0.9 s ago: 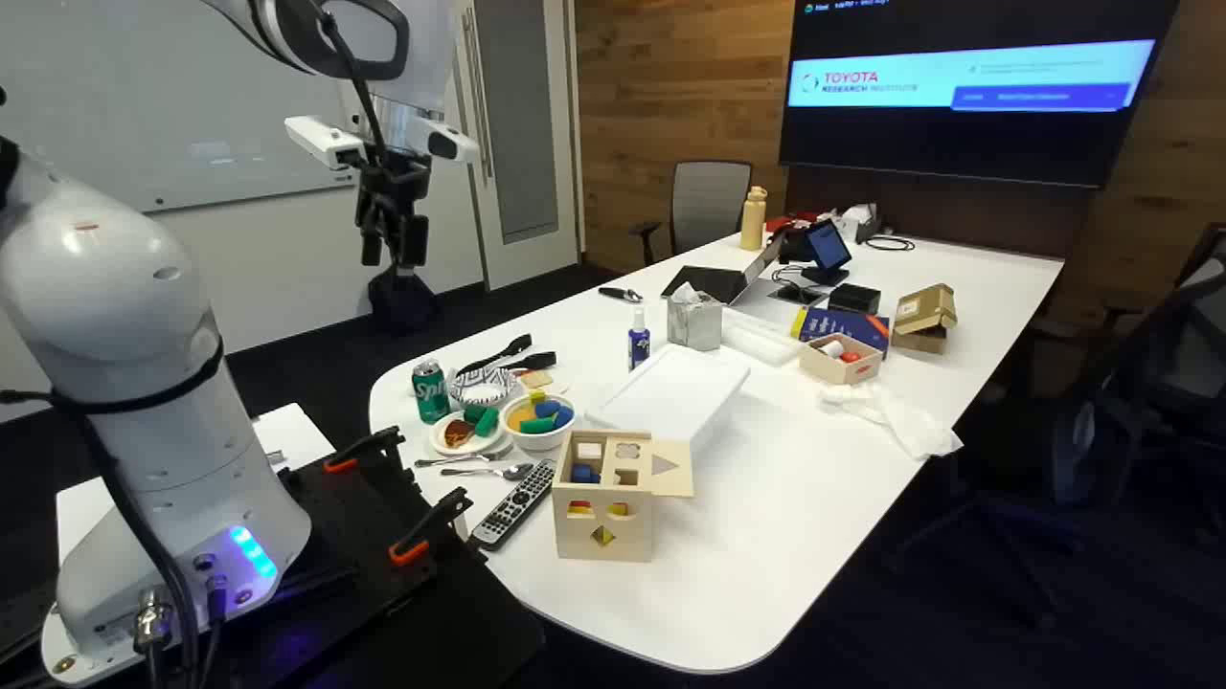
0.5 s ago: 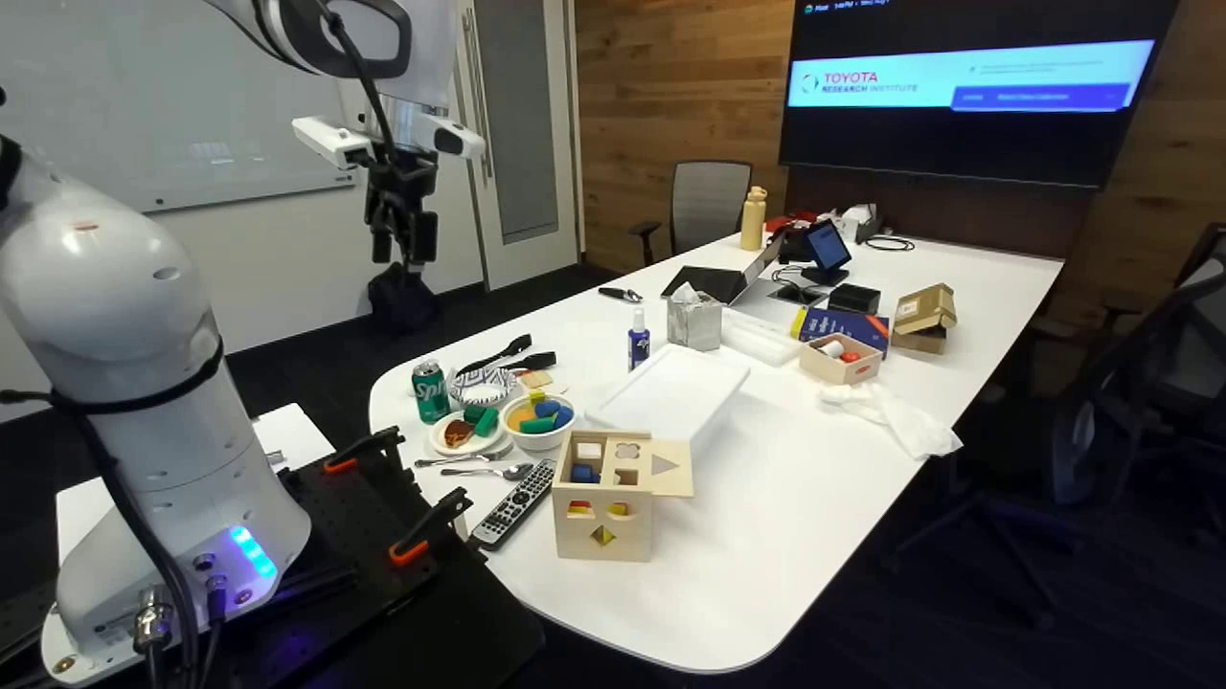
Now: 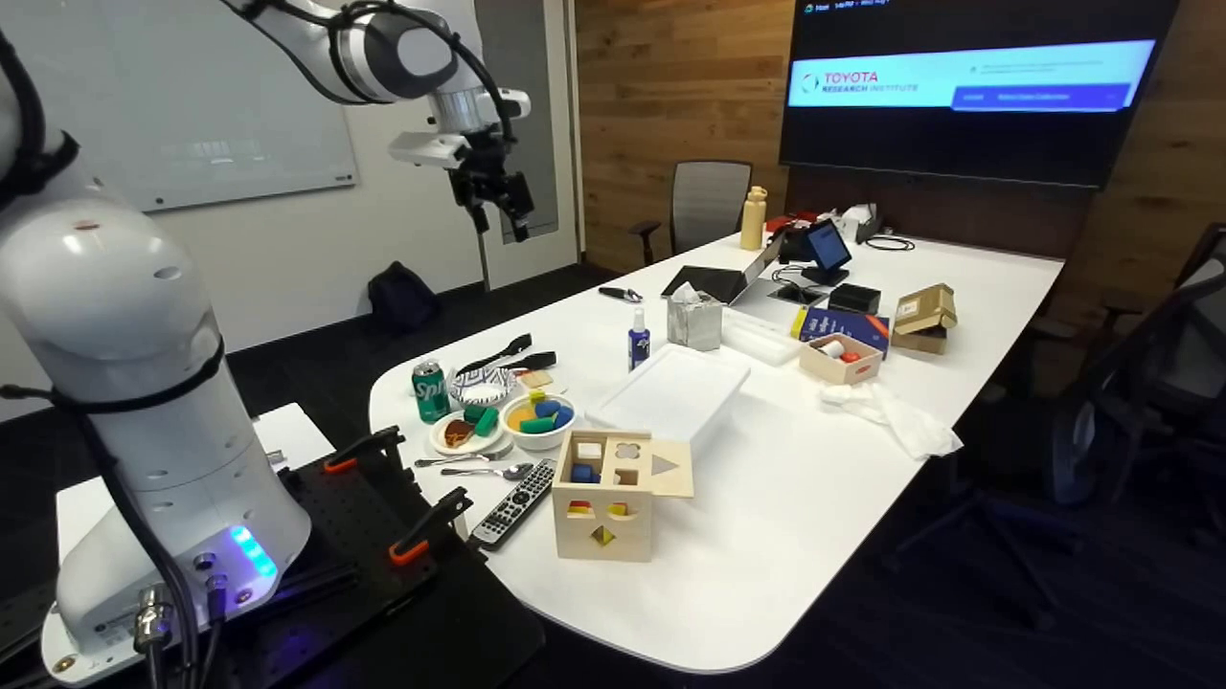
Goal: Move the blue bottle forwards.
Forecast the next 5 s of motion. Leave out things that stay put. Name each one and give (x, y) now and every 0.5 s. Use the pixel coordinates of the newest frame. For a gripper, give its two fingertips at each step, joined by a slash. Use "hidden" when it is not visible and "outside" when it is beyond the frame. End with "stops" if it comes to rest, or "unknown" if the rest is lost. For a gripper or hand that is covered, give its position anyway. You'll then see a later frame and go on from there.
blue spray bottle: (638, 341) (638, 341) (638, 341) (638, 341) (638, 341) (638, 341) (638, 341) (630, 344) (618, 348) (600, 354) (579, 359)
gripper: (522, 240)/(485, 232) (594, 239)/(559, 237) (632, 272)/(599, 268) (645, 290)/(615, 286) (651, 305)/(622, 299) (651, 315)/(623, 308) (653, 323)/(631, 317) (650, 328)/(642, 325) (637, 331)/(628, 329) (611, 321)/(603, 319) (593, 333)/(584, 329)

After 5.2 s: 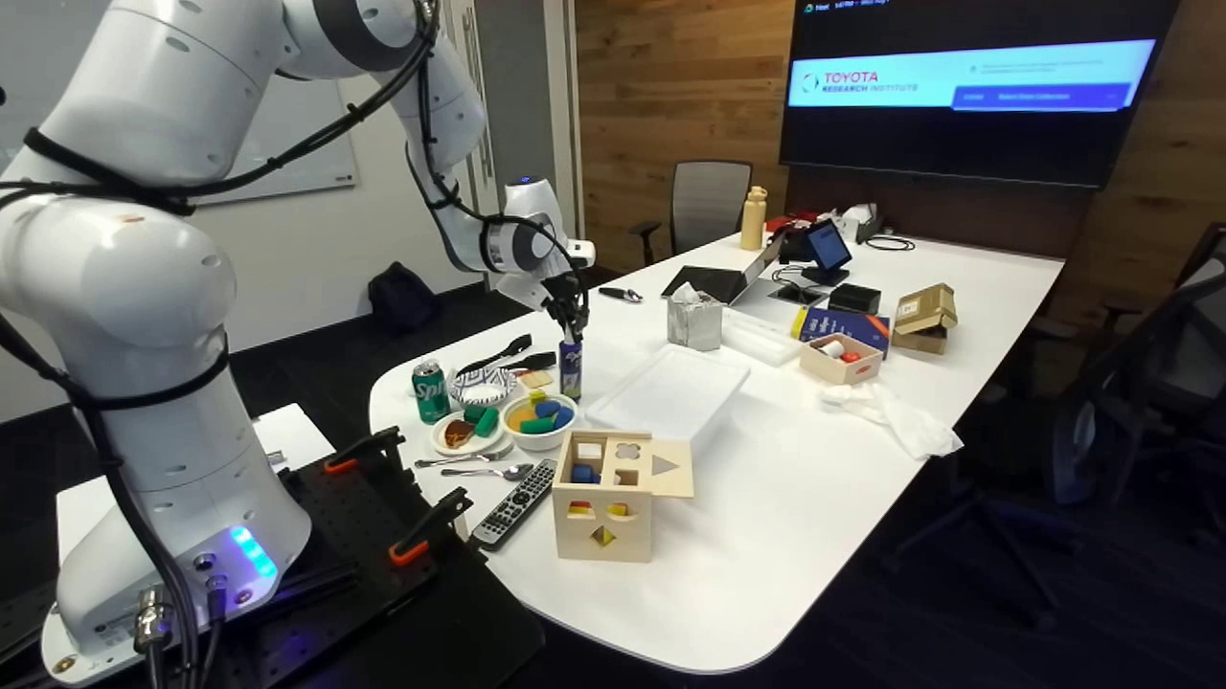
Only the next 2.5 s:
blue spray bottle: (571, 362) (554, 356) (567, 354) (586, 364) (606, 374) (619, 381)

